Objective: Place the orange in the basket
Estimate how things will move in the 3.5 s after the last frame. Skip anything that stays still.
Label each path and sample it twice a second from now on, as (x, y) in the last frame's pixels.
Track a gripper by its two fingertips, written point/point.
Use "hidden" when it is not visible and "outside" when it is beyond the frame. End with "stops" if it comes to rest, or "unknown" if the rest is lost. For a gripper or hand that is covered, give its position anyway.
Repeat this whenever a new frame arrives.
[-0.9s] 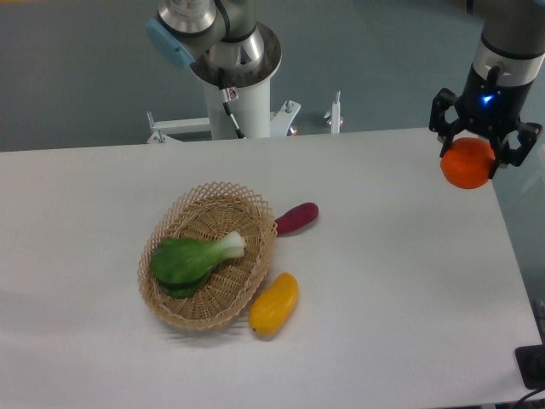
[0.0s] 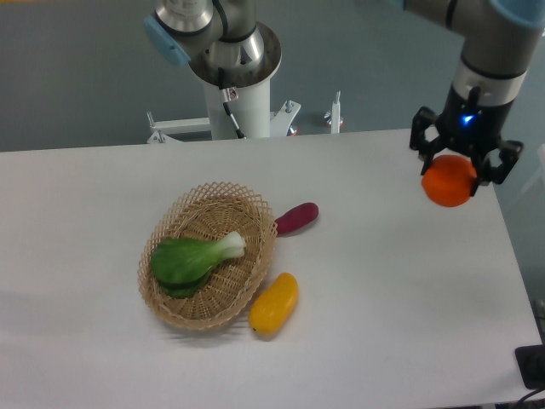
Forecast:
orange: (449, 181) (355, 231) (235, 253) (199, 280) (193, 291) (195, 297) stops
gripper: (474, 184)/(437, 168) (384, 235)/(346, 223) (245, 253)/(209, 246) (217, 281)/(184, 275) (210, 293)/(179, 286) (219, 297)/(173, 287) (258, 288)/(209, 279) (336, 253)/(287, 234)

